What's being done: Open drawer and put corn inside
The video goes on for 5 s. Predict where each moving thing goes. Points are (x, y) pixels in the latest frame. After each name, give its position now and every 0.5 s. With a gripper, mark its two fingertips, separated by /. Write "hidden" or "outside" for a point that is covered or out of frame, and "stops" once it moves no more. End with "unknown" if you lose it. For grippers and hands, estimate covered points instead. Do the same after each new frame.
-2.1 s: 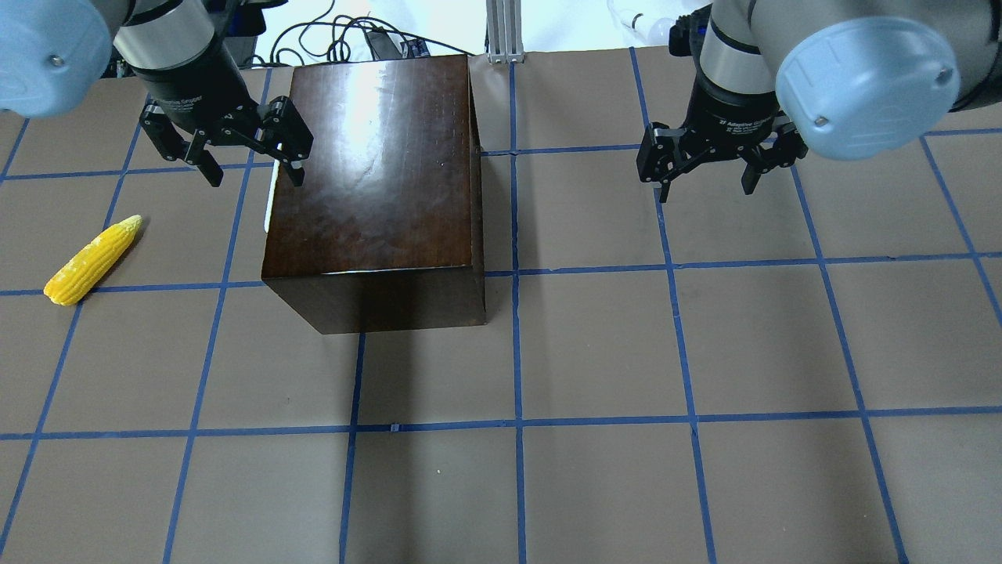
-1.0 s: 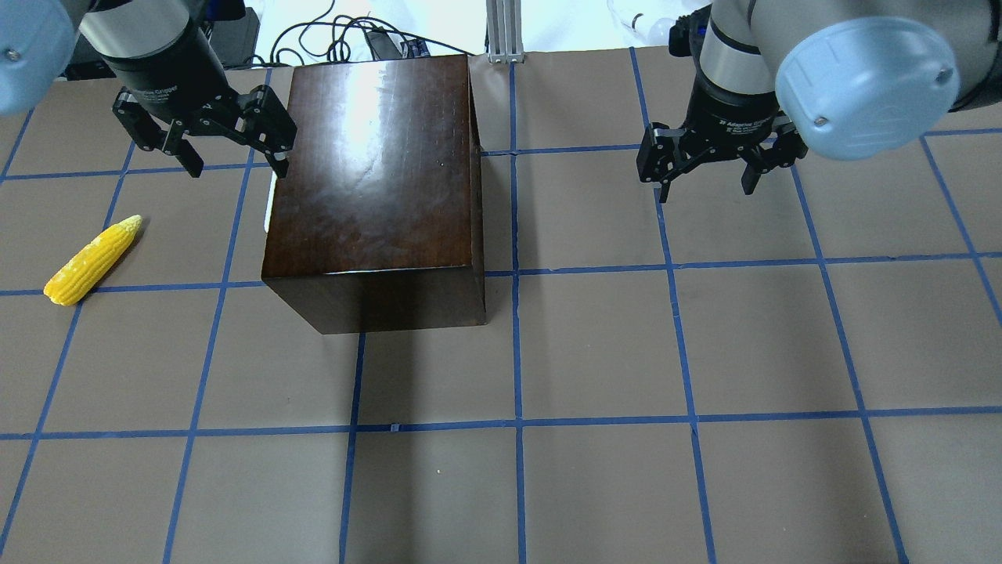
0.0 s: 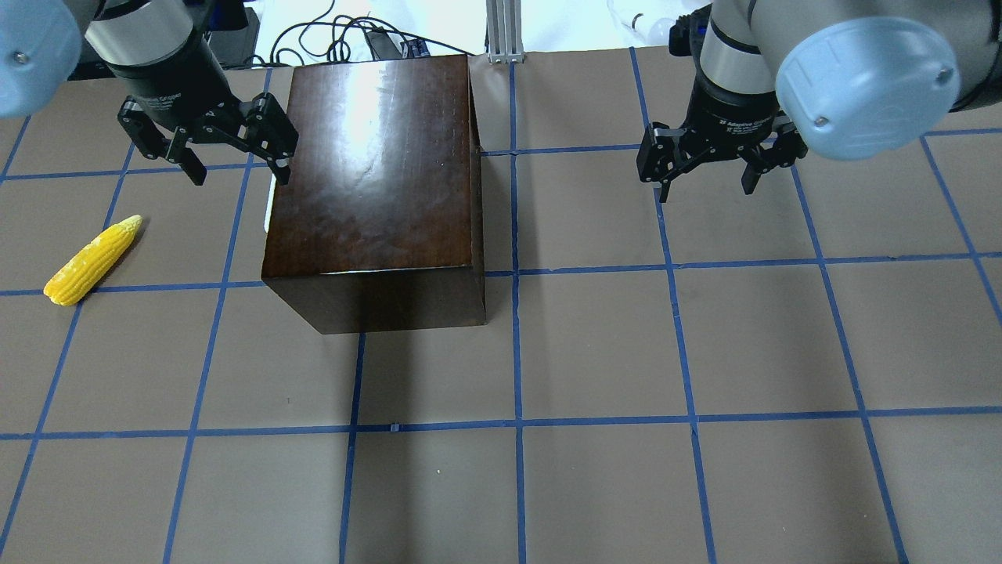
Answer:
robot's left gripper: (207, 180)/(284, 179) (194, 173)/(272, 171) (195, 177)/(273, 176) (201, 182)/(279, 181) (199, 182)/(277, 180) (197, 182)/(276, 181) (195, 180)/(273, 178) (176, 174)/(253, 168) (113, 172)/(179, 163) (135, 170)/(192, 166) (177, 172)/(225, 168)

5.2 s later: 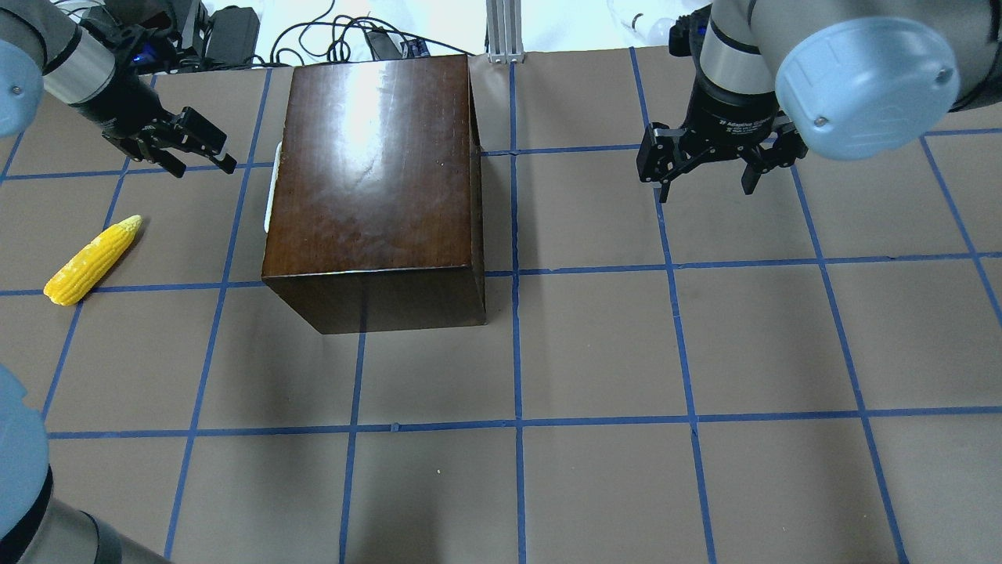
robot's left gripper: (188, 173)/(235, 169) (207, 175)/(250, 170) (222, 179)/(263, 173) (236, 181)/(276, 174) (244, 187)/(284, 181) (249, 190)/(289, 184) (250, 190)/(289, 185) (247, 188)/(285, 185) (243, 185)/(282, 183) (238, 181)/(277, 180) (232, 179)/(270, 179)

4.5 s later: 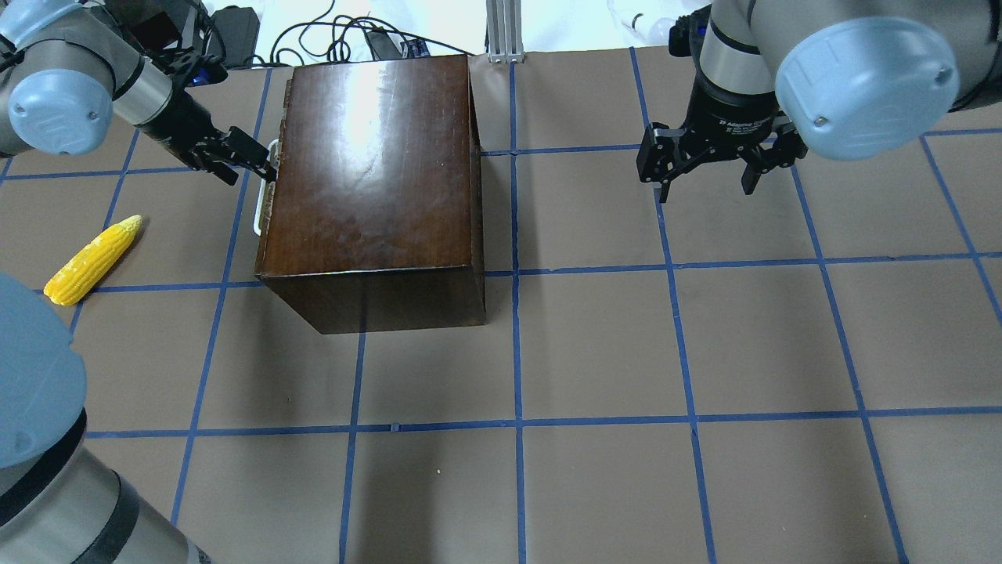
wooden drawer with white handle: (316, 191) (312, 193) (301, 194) (290, 195) (280, 197) (275, 198) (269, 199) (264, 200) (255, 203) stops
robot's left gripper: (238, 181)/(276, 180) (232, 180)/(270, 179) (220, 182)/(257, 182) (205, 182)/(243, 182) (193, 184)/(230, 186) (189, 184)/(225, 188) (182, 184)/(218, 189) (175, 186)/(210, 192) (164, 188)/(199, 196) (154, 189)/(189, 198) (116, 182)/(152, 189)

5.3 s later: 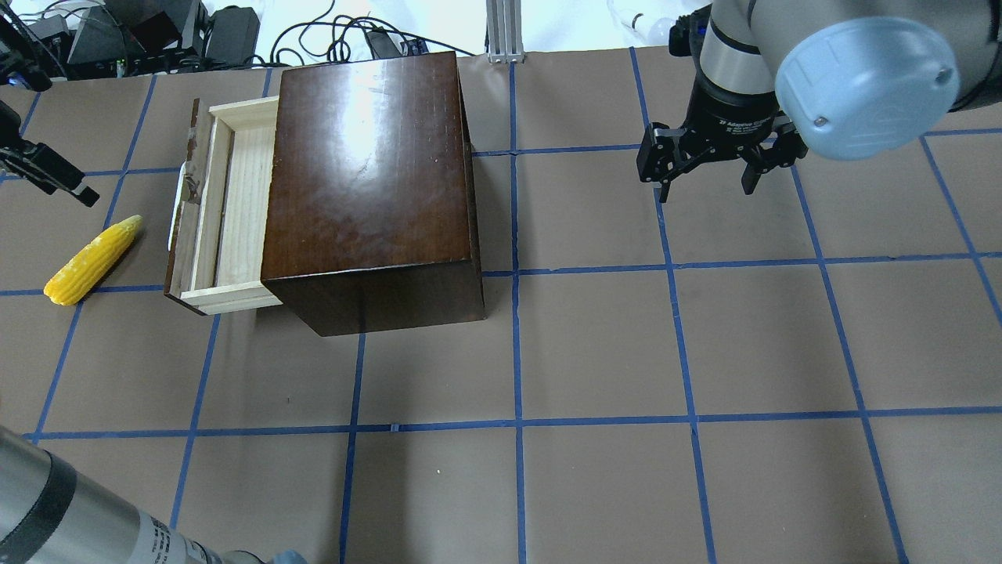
yellow corn cob: (92, 260) (92, 260) (92, 260) (91, 260) (89, 260) (69, 252) (39, 226) (25, 201) (31, 181) (39, 164) (56, 154)
robot's left gripper: (57, 190)/(94, 202) (39, 217)/(70, 238) (51, 240)/(79, 266) (64, 249)/(89, 276) (74, 261)/(93, 280) (56, 257)/(68, 269) (24, 231)/(37, 244) outside/(4, 220) (7, 195)/(18, 202) (24, 175)/(38, 181) (48, 171)/(64, 173)

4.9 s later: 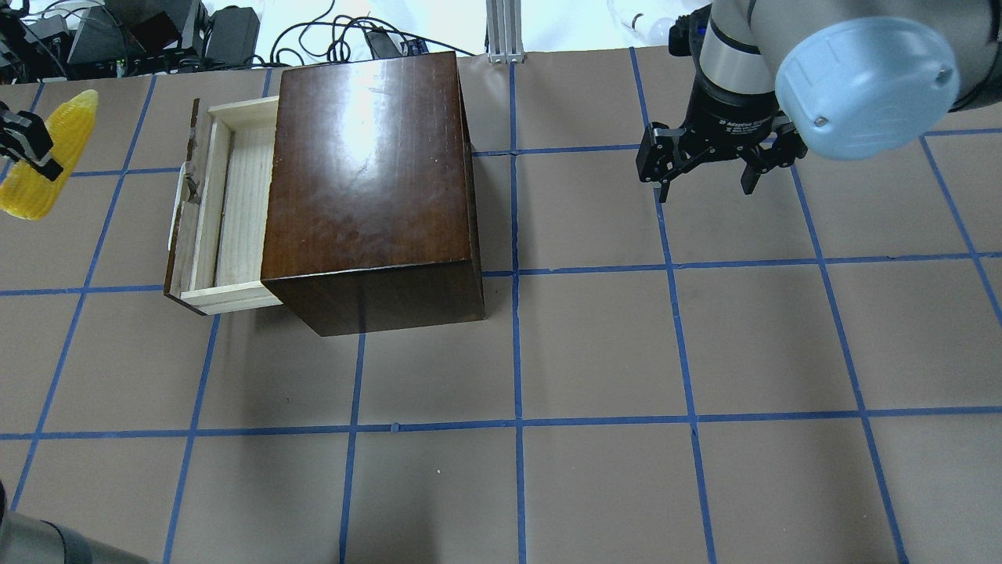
yellow corn cob: (48, 155) (103, 145) (153, 158) (198, 172) (222, 182) (232, 187) stops
robot's left gripper: (42, 171)/(58, 175) (99, 162)/(116, 162) (164, 170)/(181, 169) (195, 189)/(211, 186) (220, 200)/(235, 197) (233, 201)/(247, 198) (225, 196)/(258, 189) (201, 161)/(260, 151) (199, 137)/(265, 136) (243, 144)/(315, 150) (247, 170)/(320, 176)

